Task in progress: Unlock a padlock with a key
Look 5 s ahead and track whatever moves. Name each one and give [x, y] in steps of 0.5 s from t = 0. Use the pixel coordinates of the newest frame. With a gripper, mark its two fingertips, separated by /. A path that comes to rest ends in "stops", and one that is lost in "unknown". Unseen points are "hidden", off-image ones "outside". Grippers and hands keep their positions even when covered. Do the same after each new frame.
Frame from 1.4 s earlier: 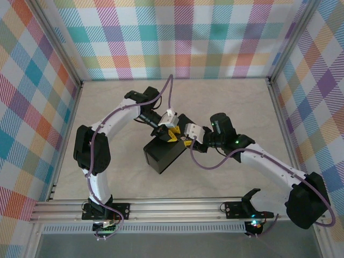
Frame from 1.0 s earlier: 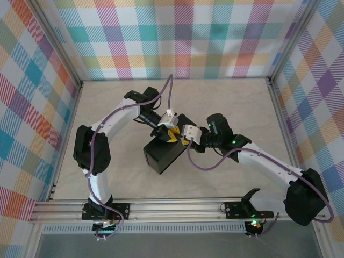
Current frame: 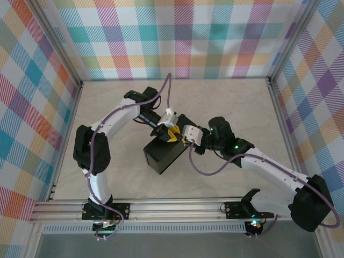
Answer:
black tin box with Starry Night lid: [169, 144] [169, 144] [169, 144] [169, 143] [170, 141] [169, 140] [169, 140] [169, 140] [170, 140] [172, 139] [176, 133]
small dark padlock: [178, 136] [178, 136] [178, 136] [177, 134] [176, 132] [175, 131] [174, 131] [174, 130] [174, 130] [176, 131] hidden
robot's left gripper: [179, 136]/[177, 140] [179, 136]/[177, 140] [179, 135]/[177, 140] [176, 126]/[173, 132] [169, 123]/[169, 129] [162, 110]/[165, 112] [153, 122]/[157, 123] [155, 125]/[158, 126] [158, 124]/[161, 126] [160, 124]/[163, 126] [172, 131]/[175, 132]
robot's right gripper: [186, 136]/[186, 135] [184, 137]/[185, 137] [186, 137]/[186, 137] [187, 135]/[187, 135] [184, 132]/[188, 129] [182, 128]/[184, 126] [183, 126]/[184, 126] [180, 127]/[181, 126] [179, 129]/[182, 126] [182, 128]/[183, 127] [190, 118]/[192, 117]

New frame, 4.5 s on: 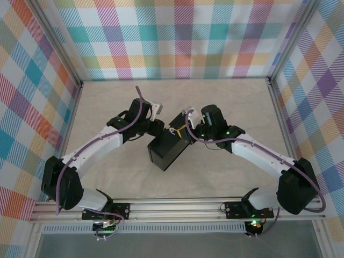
black tin box with Starry Night lid: [171, 140] [176, 134] [180, 128] [181, 126] [181, 126] [181, 126] [181, 126] [181, 126] [185, 120] [183, 117] [186, 117]
small dark padlock: [176, 131] hidden hidden hidden hidden [220, 141] stops
robot's left gripper: [160, 124]/[163, 125] [171, 129]/[174, 131] [174, 136]/[177, 138] [160, 122]/[164, 123] [154, 120]/[159, 121] [150, 122]/[159, 124] [139, 120]/[159, 122] [135, 123]/[155, 124] [146, 128]/[164, 130] [157, 123]/[174, 122] [160, 120]/[177, 118]
robot's right gripper: [181, 128]/[183, 127] [190, 118]/[192, 118] [184, 111]/[186, 111] [196, 105]/[198, 105] [228, 129]/[230, 129] [205, 114]/[221, 115] [179, 127]/[195, 122] [178, 131]/[195, 125] [188, 122]/[201, 123] [189, 122]/[198, 128] [193, 126]/[204, 132]

